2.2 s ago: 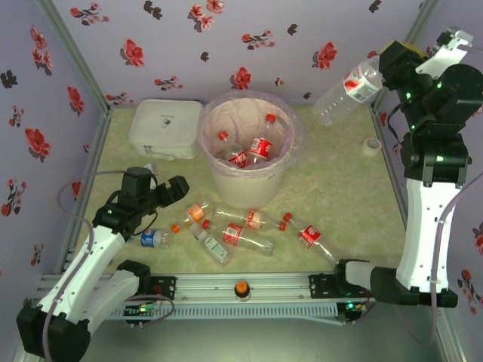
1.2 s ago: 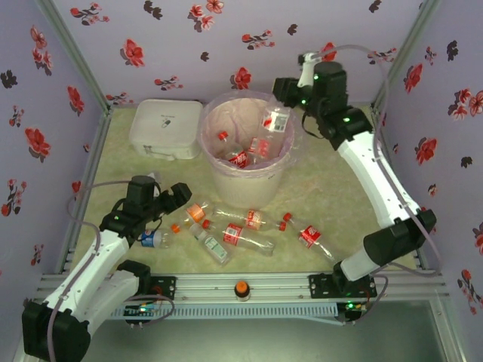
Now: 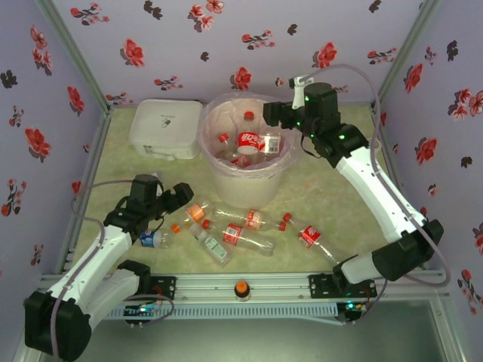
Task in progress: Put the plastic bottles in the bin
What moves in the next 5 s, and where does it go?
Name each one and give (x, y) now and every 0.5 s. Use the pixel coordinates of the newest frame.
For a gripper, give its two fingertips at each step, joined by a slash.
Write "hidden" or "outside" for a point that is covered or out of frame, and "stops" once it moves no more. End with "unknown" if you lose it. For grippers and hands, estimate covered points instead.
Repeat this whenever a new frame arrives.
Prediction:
red-label cola bottle: (312, 239) (312, 239) (312, 239) (312, 239) (315, 239) (321, 236) (322, 233) (320, 232) (327, 215) (345, 173) (338, 111)
robot's right gripper: (268, 106)/(293, 103) (300, 138)/(333, 132) (310, 187)/(342, 185) (298, 225)/(326, 225) (293, 230)/(321, 232) (310, 216)/(325, 219) (310, 211)/(327, 216) (313, 210)/(326, 214) (322, 188)/(335, 192) (345, 139)/(361, 144) (354, 76)/(371, 80)

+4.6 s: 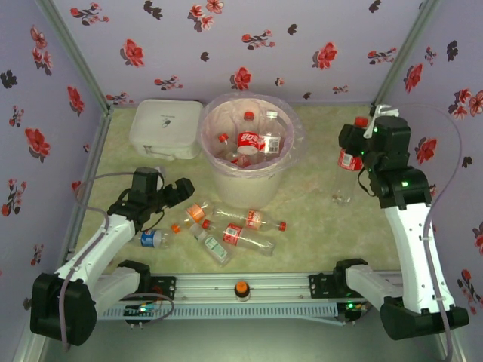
red-label cola bottle: (349, 164) (336, 98) (267, 104) (253, 123) (251, 135) (242, 140) (241, 146) stops
robot's left gripper: (171, 198)/(190, 187) (171, 199)/(190, 188) (171, 202)/(190, 191) (171, 202)/(190, 191) (171, 202)/(190, 191) (170, 203)/(190, 191) (170, 204)/(190, 193) (167, 206)/(189, 198) (173, 208)/(198, 205) (185, 204)/(209, 203) (189, 203)/(212, 202)
robot's right gripper: (349, 129)/(366, 133) (344, 60)/(360, 63) (264, 62)/(277, 61) (238, 84)/(251, 85) (239, 107)/(251, 109) (245, 107)/(267, 103) (239, 138)/(249, 135) (232, 138)/(251, 133) (272, 143)/(299, 138) (310, 185)/(331, 188) (286, 217)/(299, 225)

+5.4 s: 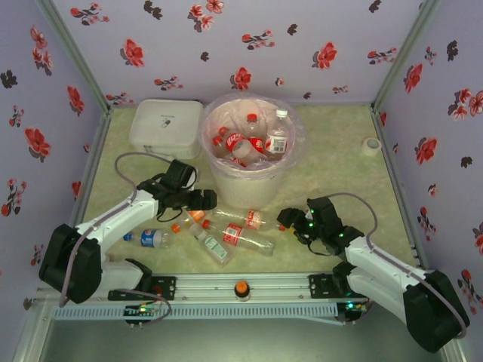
red-capped bottle with orange-red label: (248, 219) (247, 217) (247, 216) (262, 211) (301, 201) (346, 157) (332, 157) (318, 157) (312, 159) (317, 161) (323, 160)
robot's left gripper: (192, 203)/(213, 202) (193, 202)/(214, 201) (194, 201)/(215, 200) (193, 201)/(215, 200) (193, 198)/(215, 198) (191, 198)/(213, 197) (190, 197)/(212, 197) (188, 195)/(211, 194) (180, 196)/(203, 195) stops
robot's right gripper: (278, 218)/(289, 228) (275, 220)/(283, 229) (278, 219)/(282, 224) (286, 207)/(291, 211) (326, 186)/(333, 188) (370, 145)/(378, 146) (353, 84)/(354, 84) (365, 115)/(373, 117) (320, 126)/(343, 136) (304, 142)/(326, 148) (311, 152)/(325, 155)

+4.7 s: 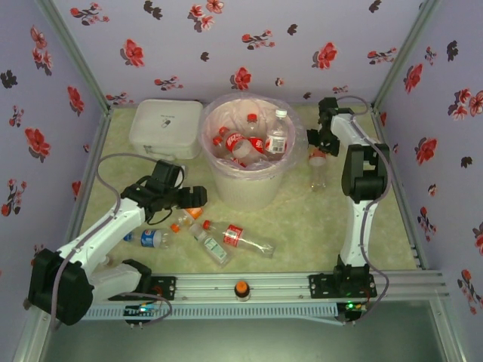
red-capped bottle with orange-red label: (318, 162) (327, 158) (332, 112) (321, 91) (287, 108) (253, 125) (233, 137) (227, 149) stops
robot's left gripper: (179, 198)/(203, 196) (179, 198)/(202, 196) (179, 197)/(203, 194) (179, 197)/(203, 194) (178, 197)/(202, 194) (179, 197)/(203, 194) (178, 199)/(202, 195) (178, 199)/(202, 195) (177, 200)/(201, 196) (170, 208)/(197, 206) (148, 231)/(173, 215)
robot's right gripper: (306, 149)/(326, 154) (319, 146)/(332, 149) (345, 90)/(361, 94) (282, 78)/(294, 76) (240, 101)/(251, 100) (226, 123)/(237, 122) (227, 122)/(254, 115) (224, 127)/(235, 123) (229, 136)/(238, 132) (237, 121)/(262, 113) (283, 126)/(308, 124)

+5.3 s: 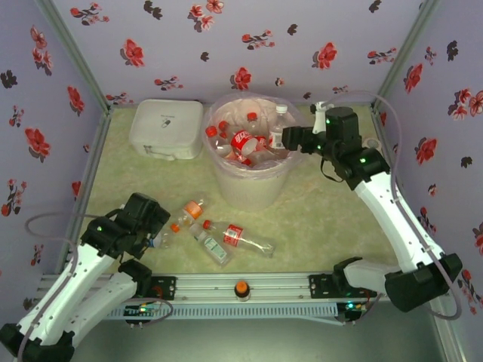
blue-label Pepsi bottle: (149, 238) (147, 238) (140, 210) (149, 175) (189, 158) (200, 158) (220, 136) (247, 105) (244, 108) (240, 117) (245, 131)
cola bottle with red cap: (257, 140) (257, 140) (257, 140) (257, 140) (257, 140) (257, 140) (257, 140) (257, 140) (257, 140) (260, 141) (267, 144)
robot's left gripper: (144, 243)/(162, 217) (152, 253)/(164, 228) (152, 241)/(161, 225) (149, 175)/(164, 167) (188, 170)/(200, 175) (199, 168)/(211, 174) (195, 163)/(213, 171) (194, 159)/(217, 165) (198, 161)/(221, 164) (196, 164)/(220, 166) (196, 165)/(219, 166)
robot's right gripper: (287, 131)/(312, 131) (303, 132)/(327, 133) (305, 131)/(329, 134) (300, 111)/(321, 113) (212, 123)/(227, 117) (196, 137)/(206, 133) (206, 129)/(212, 127) (268, 77)/(276, 75) (248, 93)/(256, 91) (239, 114)/(248, 110) (244, 123)/(254, 118)

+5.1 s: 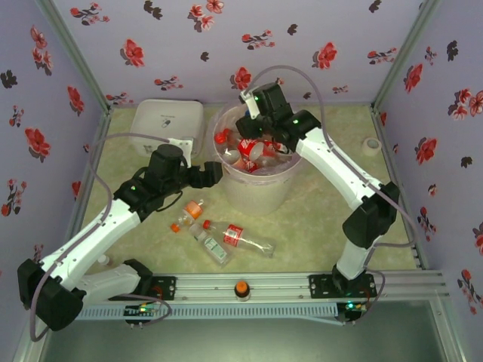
small orange-label bottle: (190, 213) (190, 213) (190, 213) (190, 213) (190, 211) (186, 201) (179, 168) (177, 146) (183, 146) (223, 117) (256, 94)
robot's left gripper: (195, 165)/(219, 166) (172, 172)/(199, 172) (164, 201)/(191, 199) (170, 210)/(196, 208) (178, 213)/(195, 211) (175, 203)/(189, 202) (166, 171)/(180, 170) (167, 154)/(178, 155) (173, 154)/(184, 155) (173, 162)/(194, 161) (197, 159)/(217, 157)
robot's right gripper: (242, 125)/(256, 117) (244, 111)/(259, 104) (249, 118)/(257, 115) (266, 111)/(287, 106) (286, 132)/(311, 131) (292, 130)/(316, 129) (246, 120)/(265, 112) (187, 136)/(208, 122) (180, 130)/(191, 122) (221, 94)/(235, 86) (252, 88)/(268, 83)

